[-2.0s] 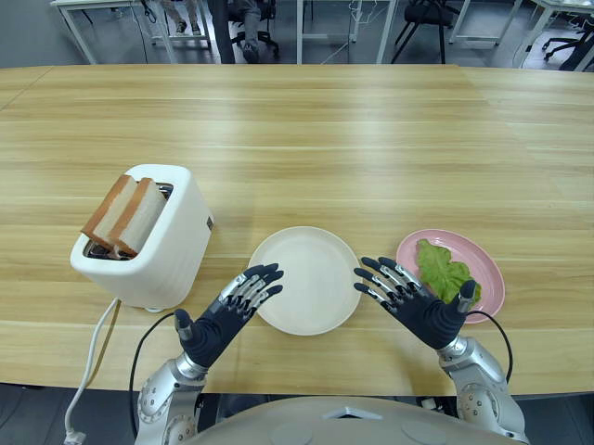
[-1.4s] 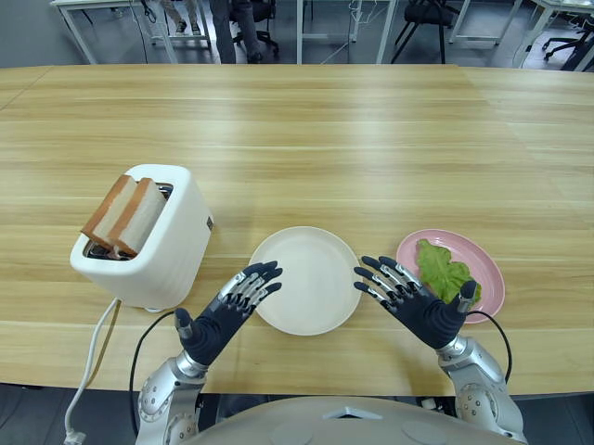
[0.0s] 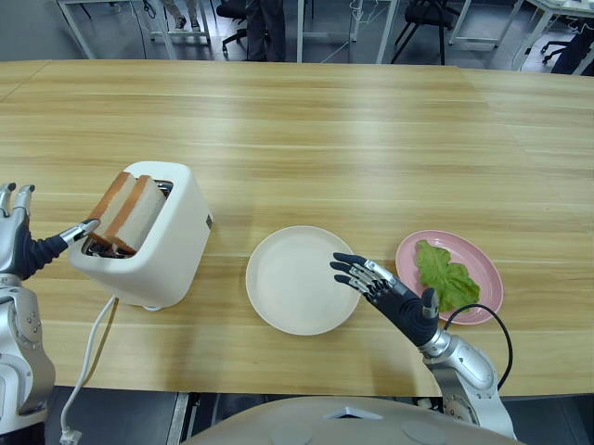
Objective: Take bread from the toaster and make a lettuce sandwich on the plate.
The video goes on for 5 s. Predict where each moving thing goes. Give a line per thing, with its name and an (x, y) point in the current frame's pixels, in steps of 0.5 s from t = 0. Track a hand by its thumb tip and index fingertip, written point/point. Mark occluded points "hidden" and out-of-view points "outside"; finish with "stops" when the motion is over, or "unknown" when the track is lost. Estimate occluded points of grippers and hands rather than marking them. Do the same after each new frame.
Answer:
white bread slice: (118, 216) (117, 215) (116, 213) (120, 207) (83, 182) (162, 144) (288, 205) (303, 257) (296, 263) stops
white bread slice: (142, 221) (140, 218) (137, 216) (150, 220) (152, 219) (153, 218) (154, 218) (157, 217) stops
green lettuce leaf: (445, 276) (446, 277) (446, 277) (448, 277) (452, 279) (453, 278) (454, 271) (447, 258) (421, 239) (365, 239) (303, 255)
beige plate: (303, 280) (304, 280) (305, 280) (306, 279) (309, 279) (309, 277) (309, 276) (305, 273) (291, 266) stops
left robot hand: (98, 222)/(32, 186) (103, 229)/(60, 194) (109, 235)/(87, 202) (113, 209)/(92, 193) (69, 172)/(42, 159) (139, 139)/(113, 121) (271, 191)/(259, 174) (296, 242)/(283, 222) (297, 252)/(277, 217) (303, 226)/(278, 171) (223, 210)/(172, 140)
right robot hand: (430, 290)/(334, 255) (433, 288)/(336, 252) (436, 286)/(337, 248) (436, 275)/(344, 235) (398, 265)/(399, 215) (439, 281)/(446, 233) (457, 284)/(459, 250) (459, 265)/(457, 250) (441, 244)/(438, 228) (385, 243)/(381, 225) (321, 256)/(316, 240)

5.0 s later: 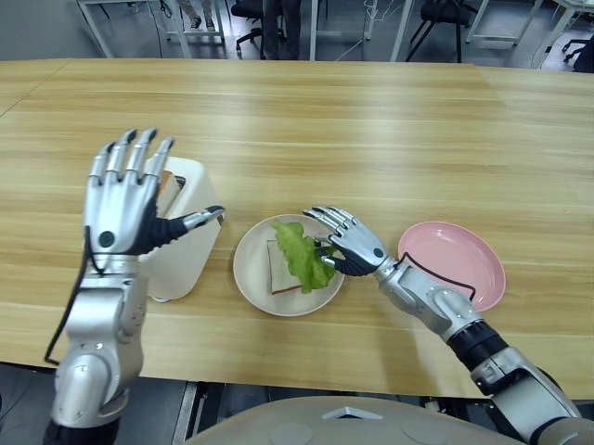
white bread slice: (158, 214) (157, 214) (157, 209) (137, 178) (201, 204) (264, 230) (301, 247) (296, 252) (291, 256) (297, 252) (298, 250)
green lettuce leaf: (303, 255) (295, 261) (295, 261) (294, 261) (295, 261) (295, 261) (294, 262) (292, 264) (291, 266) (296, 265) (297, 265)
left robot hand: (223, 210)/(172, 140) (174, 225)/(122, 184) (164, 213)/(135, 198) (132, 165)/(111, 149) (195, 187)/(182, 173) (259, 209)/(252, 197) (297, 215)/(291, 194) (297, 197)/(284, 152) (297, 179)/(278, 109) (282, 291)/(278, 262) (261, 387)/(269, 380)
right robot hand: (321, 256)/(316, 240) (306, 261)/(303, 240) (302, 278)/(293, 217) (303, 287)/(294, 218) (313, 312)/(296, 239) (322, 337)/(299, 259) (323, 346)/(297, 272) (311, 333)/(290, 272) (299, 320)/(282, 272) (320, 345)/(310, 326) (331, 365)/(323, 362)

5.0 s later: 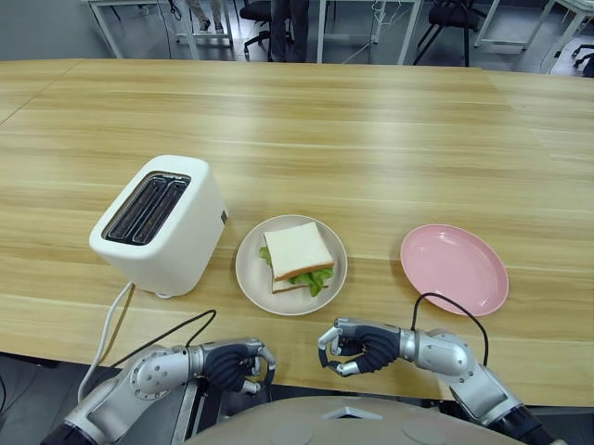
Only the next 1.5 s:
white bread slice: (298, 264) (310, 233) (329, 197) (334, 195)
white bread slice: (298, 250) (312, 222) (331, 186) (337, 184)
green lettuce leaf: (297, 265) (312, 235) (329, 197) (335, 195)
beige plate: (291, 265) (308, 231) (327, 196) (332, 194)
left robot hand: (261, 387)/(269, 380) (268, 275)/(275, 266) (282, 229)/(289, 219) (274, 279)/(294, 240)
right robot hand: (331, 365)/(323, 362) (322, 327)/(312, 318) (343, 244)/(336, 233) (347, 253)/(353, 226)

